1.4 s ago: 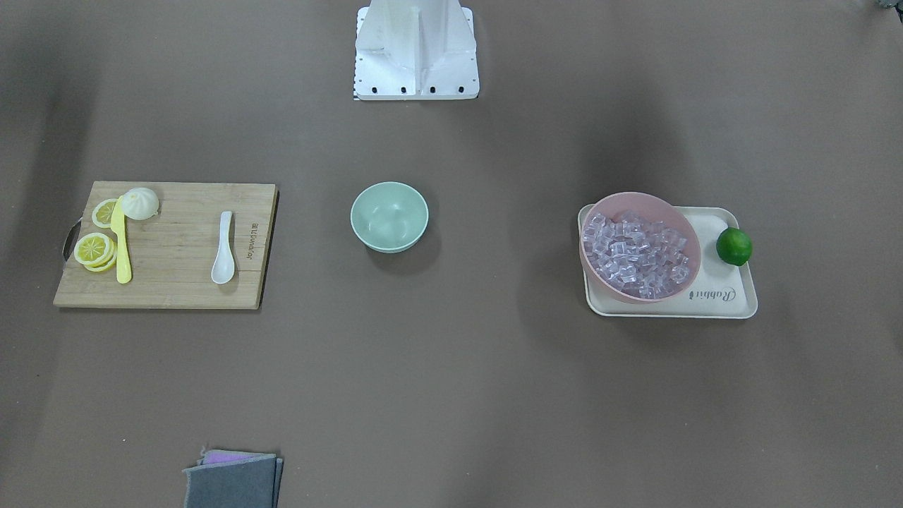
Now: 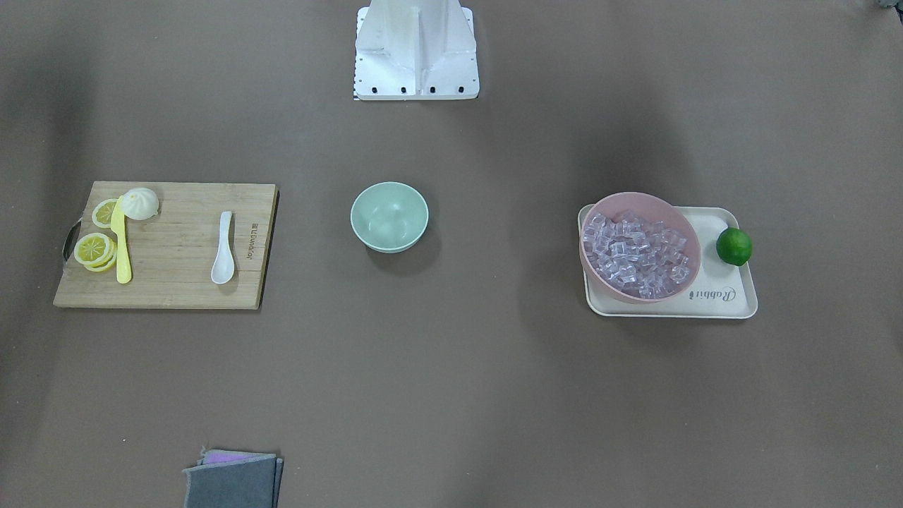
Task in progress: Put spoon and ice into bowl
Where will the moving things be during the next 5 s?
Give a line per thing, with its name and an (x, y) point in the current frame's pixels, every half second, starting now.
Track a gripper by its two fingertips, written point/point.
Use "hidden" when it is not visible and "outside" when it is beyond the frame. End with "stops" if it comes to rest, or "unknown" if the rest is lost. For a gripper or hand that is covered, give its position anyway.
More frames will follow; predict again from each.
robot's left gripper: outside outside outside outside/(854, 206) (786, 248)/(730, 226) (696, 256)/(643, 239) (663, 262)/(613, 248) (650, 265)/(609, 253) (644, 267)/(606, 257) stops
robot's right gripper: outside outside outside outside (52, 200)/outside (115, 210)/(52, 210) (123, 209)/(61, 210) stops

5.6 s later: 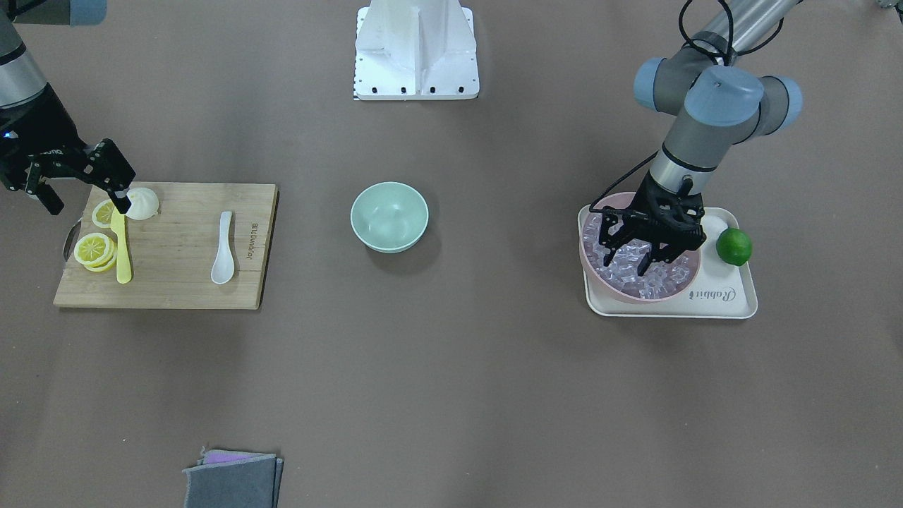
clear ice cube: (622, 265) (621, 268) (612, 254) (540, 239) (452, 224) (423, 223) (403, 225) (383, 227) (386, 228) (393, 228) (399, 229)
robot's left gripper: (637, 273)/(605, 264) (626, 271)/(612, 267) (617, 259)/(603, 255) (550, 244)/(537, 241) (453, 226)/(440, 223) (419, 223)/(406, 219) (415, 216)/(401, 213) (420, 212)/(388, 203) (460, 214)/(410, 196) (611, 237)/(554, 221) (875, 250)/(804, 234)
robot's right gripper: (124, 210)/(62, 210) (124, 210)/(62, 210) (124, 209)/(62, 210) (126, 208)/(63, 209) (127, 208)/(65, 208) (128, 208)/(66, 209) (134, 208)/(72, 209) (138, 208)/(76, 209) (158, 207)/(97, 209) (200, 207)/(142, 207) (233, 204)/(177, 204)

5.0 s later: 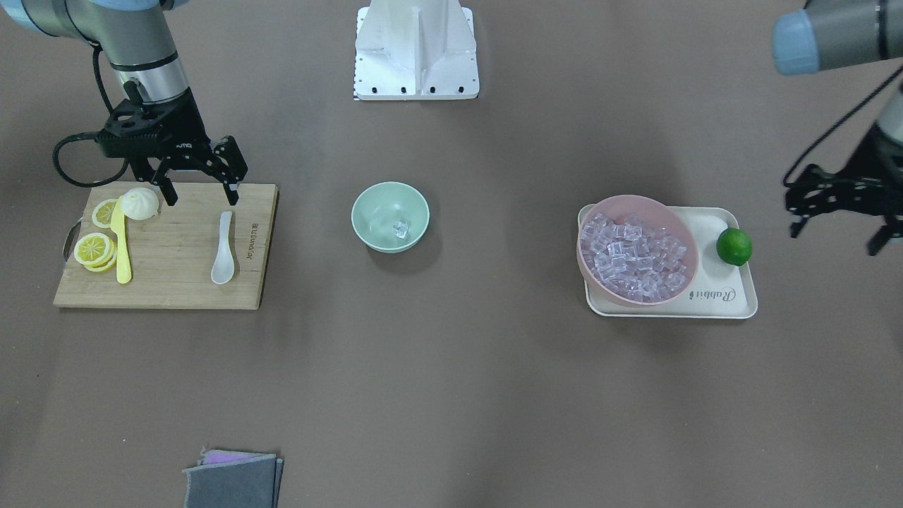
white ceramic spoon: (223, 251) (223, 251) (223, 251) (223, 251) (223, 251) (224, 251) (255, 243) (286, 235) (316, 227) (339, 225) (361, 222)
robot's left gripper: (854, 251)/(784, 235) outside outside stops
robot's right gripper: (231, 204)/(175, 204) (242, 208)/(187, 207) (243, 218)/(190, 219) (242, 235)/(201, 235) (241, 234)/(210, 235) (237, 234)/(214, 234) (235, 233)/(226, 233) (262, 219)/(252, 220) (309, 210)/(300, 213) (350, 198)/(342, 201) (371, 197)/(363, 201)

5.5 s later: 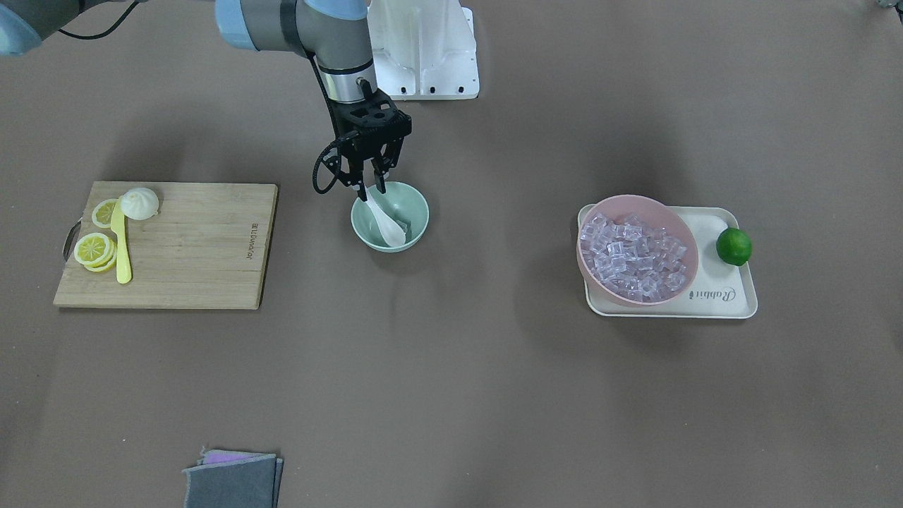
robot's right gripper: (378, 194)/(366, 199) (392, 188)/(345, 204) (348, 230)/(292, 245) (232, 275)/(166, 292) (13, 285)/outside outside outside outside outside stops

